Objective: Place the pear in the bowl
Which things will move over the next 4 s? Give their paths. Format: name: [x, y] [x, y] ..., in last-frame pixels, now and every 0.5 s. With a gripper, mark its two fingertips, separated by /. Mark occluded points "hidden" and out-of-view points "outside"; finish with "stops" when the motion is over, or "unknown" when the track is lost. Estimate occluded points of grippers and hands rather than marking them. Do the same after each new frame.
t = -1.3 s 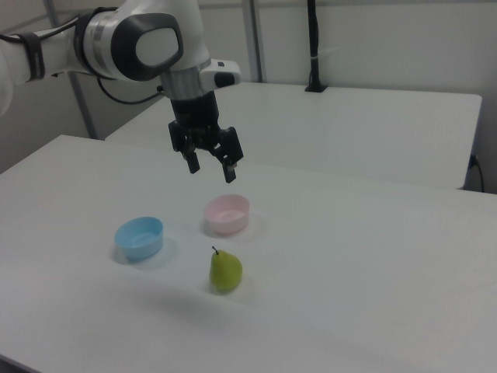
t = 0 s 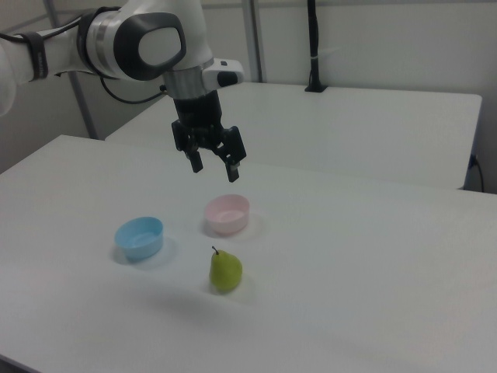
green pear: [226, 271] [226, 271] [226, 271] [227, 272] [229, 272] [229, 262] [223, 226] [221, 208] [222, 209]
gripper: [234, 179]/[202, 171] [234, 179]/[202, 171] [246, 187]/[214, 181] [247, 238]/[213, 236] [249, 268]/[215, 268] [239, 267]/[216, 267] [234, 226]/[212, 226] [236, 198]/[215, 197] [231, 209]/[213, 207]

